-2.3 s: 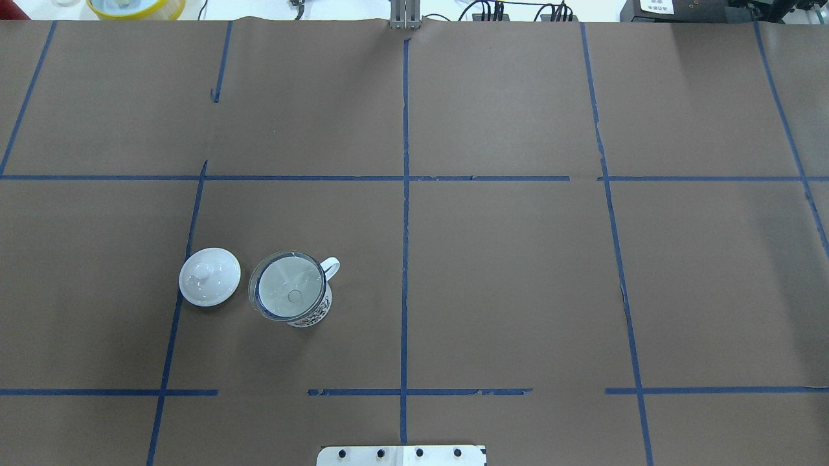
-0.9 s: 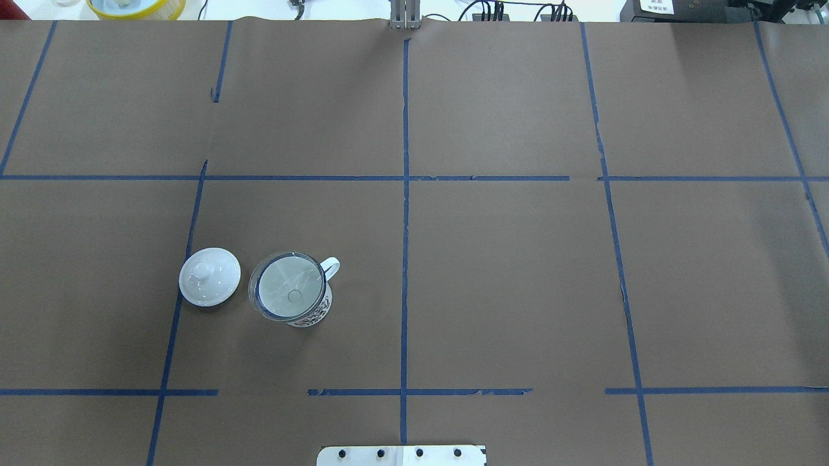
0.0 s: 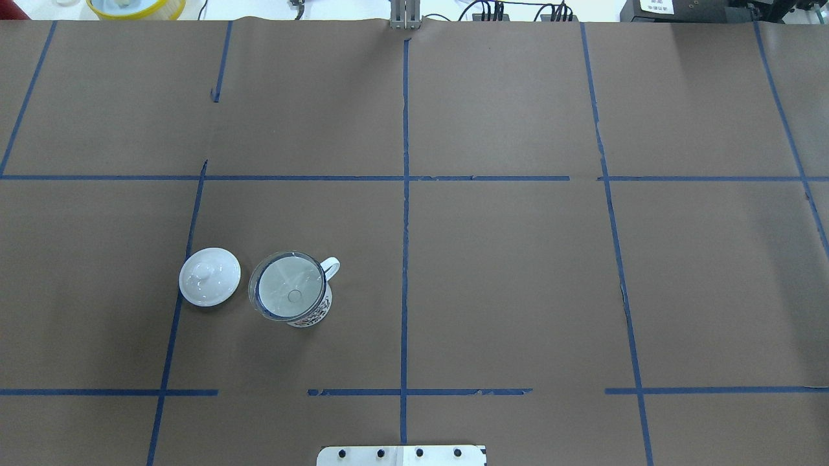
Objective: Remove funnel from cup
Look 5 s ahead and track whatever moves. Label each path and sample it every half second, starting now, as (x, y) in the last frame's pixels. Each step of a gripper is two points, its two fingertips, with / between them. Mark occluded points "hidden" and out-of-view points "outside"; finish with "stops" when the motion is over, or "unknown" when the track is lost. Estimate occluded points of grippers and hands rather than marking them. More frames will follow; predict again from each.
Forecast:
clear funnel: (288, 286) (288, 286) (288, 286) (288, 286) (288, 286) (288, 286) (288, 286) (288, 286) (291, 286) (293, 271) (260, 206)
robot's left gripper: outside outside outside (34, 131)/(85, 99) (171, 173)/(223, 143) (241, 232)/(293, 209) (278, 273)/(323, 254) (299, 282)/(333, 267) (323, 281)/(325, 280) (333, 259)/(335, 258) (296, 179)/(299, 178)

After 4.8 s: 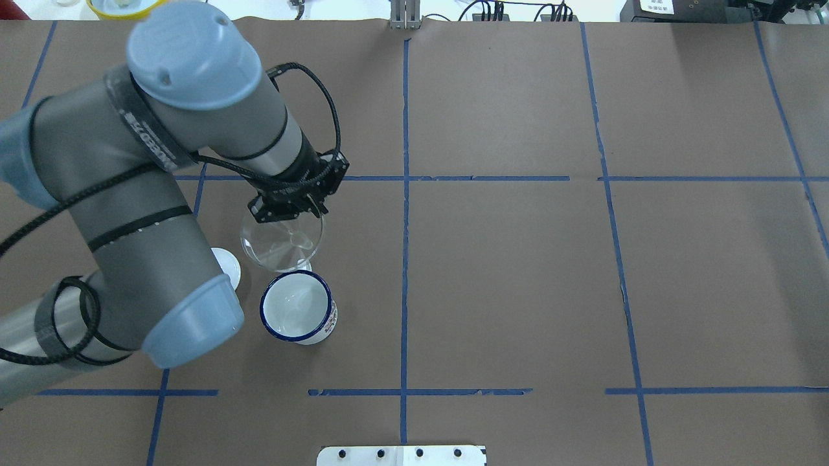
clear funnel: (282, 238) (225, 158) (226, 114) (237, 78) (256, 79) (272, 84) (271, 95) stops
robot's left gripper: (318, 212)/(320, 211) (262, 136)/(264, 135) (251, 76)/(253, 75) (257, 44)/(259, 43) (268, 55)/(269, 53) (278, 58)/(279, 55) (276, 71)/(285, 51) (252, 85)/(274, 49) (245, 99)/(271, 67) (200, 144)/(240, 119) (148, 196)/(196, 172)

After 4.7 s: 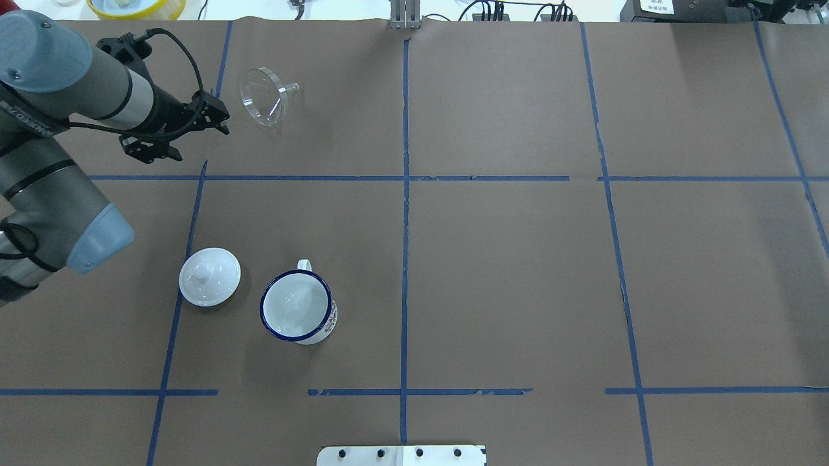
white round lid: (210, 277) (210, 277) (210, 277) (210, 277) (210, 277) (210, 277) (211, 267) (216, 245) (240, 222) (282, 276) (291, 297)
robot's left gripper: (181, 156)/(225, 132) (142, 220)/(192, 197) (170, 280)/(218, 253) (178, 283)/(224, 261) (179, 280)/(225, 262) (181, 280)/(222, 264) (194, 277)/(215, 268) (201, 241)/(220, 232) (226, 220)/(245, 206) (266, 275)/(284, 260) (277, 297)/(295, 282)

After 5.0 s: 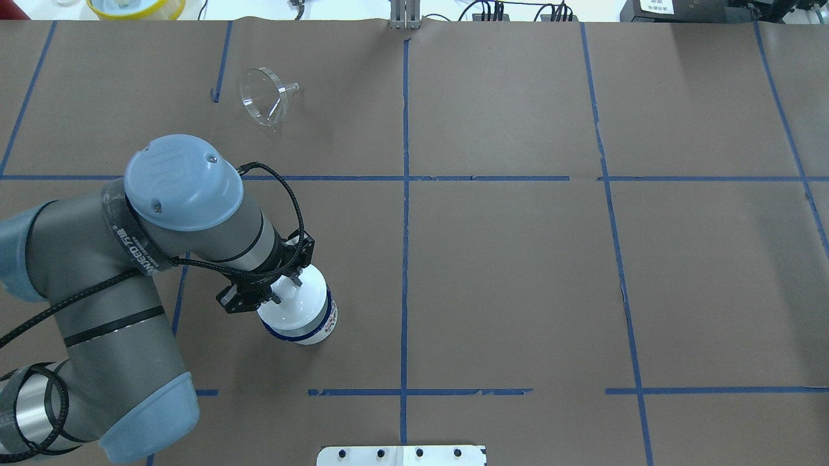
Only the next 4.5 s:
robot's left gripper: (277, 296)/(295, 281) (277, 299)/(295, 284) (278, 299)/(295, 284) (276, 299)/(295, 283) (256, 296)/(305, 258) (167, 194)/(225, 173) (0, 110)/(62, 107) outside outside outside

